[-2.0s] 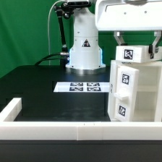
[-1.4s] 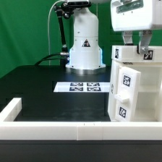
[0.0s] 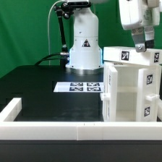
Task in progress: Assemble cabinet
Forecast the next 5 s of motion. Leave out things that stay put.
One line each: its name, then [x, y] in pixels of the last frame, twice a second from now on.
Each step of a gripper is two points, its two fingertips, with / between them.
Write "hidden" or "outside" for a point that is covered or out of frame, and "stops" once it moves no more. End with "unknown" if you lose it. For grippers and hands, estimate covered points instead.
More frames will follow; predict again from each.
white cabinet top: [133, 56] [133, 56] [133, 56] [133, 56] [133, 56] [133, 56] [133, 56] [133, 56] [135, 56] [136, 56] [139, 55]
white cabinet body with doors: [131, 93] [131, 93] [131, 93] [131, 93] [131, 93] [131, 93] [131, 93] [131, 93] [133, 93] [134, 93] [135, 92]
gripper: [149, 48]/[143, 50] [150, 43]/[146, 44] [143, 41]/[161, 40] [137, 42]/outside [129, 43]/outside [135, 46]/outside [133, 48]/[154, 46] [127, 52]/[150, 50] [128, 54]/[153, 51] [132, 53]/[149, 52] [128, 53]/[153, 52]

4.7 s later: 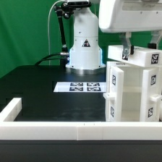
white cabinet top: [136, 56] [140, 55] [139, 55] [138, 55] [139, 56] [142, 57] [141, 57] [140, 57] [137, 58] stops
white cabinet body with doors: [134, 93] [136, 92] [137, 92] [137, 93] [137, 94] [139, 95] [139, 95] [138, 95] [135, 95] stops
gripper: [131, 53]/[151, 52] [127, 52]/[153, 52] [126, 51]/[152, 52] [126, 51]/[146, 53] [129, 52]/[139, 54] [135, 52]/[136, 54] [139, 52]/[135, 54] [142, 51]/[136, 54] [144, 50]/[138, 54] [148, 43]/[144, 44] [141, 43]/[156, 42]

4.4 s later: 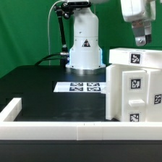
gripper: [148, 43]/[143, 44] [143, 43]/[154, 43] [134, 44]/outside [126, 46]/outside [124, 46]/[161, 41] [128, 50]/[155, 45] [129, 54]/[148, 49] [129, 55]/[149, 51] [130, 54]/[145, 51] [127, 54]/[148, 52] [125, 54]/[151, 53]

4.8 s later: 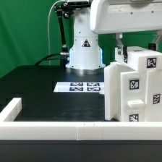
white cabinet top: [140, 58] [140, 58] [140, 59] [143, 59] [152, 58] [154, 57] [151, 58] stops
white cabinet body with doors: [135, 95] [136, 95] [137, 96] [139, 96] [146, 95] [148, 94] [146, 95] stops
gripper: [125, 54]/[150, 52] [126, 54]/[153, 53] [128, 53]/[153, 53] [138, 54]/[154, 54] [154, 53]/[156, 55] [160, 52]/[158, 54] [161, 50]/[160, 51] [159, 48]/outside [146, 44]/outside [140, 45]/outside [141, 44]/outside

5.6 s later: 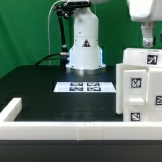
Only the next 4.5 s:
white cabinet top: [151, 58] [151, 58] [151, 58] [150, 58] [151, 58] [152, 58] [152, 58] [148, 59] [143, 59] [143, 59]
white cabinet body with doors: [146, 95] [146, 95] [146, 95] [146, 95] [146, 95] [146, 94] [144, 94] [138, 93] [132, 93] [132, 94]
gripper: [150, 46]/outside [156, 49]/outside [158, 52]/outside [152, 58]/outside [151, 57]/[160, 53] [146, 56]/outside [143, 55]/outside [137, 54]/outside [131, 53]/outside [130, 53]/outside

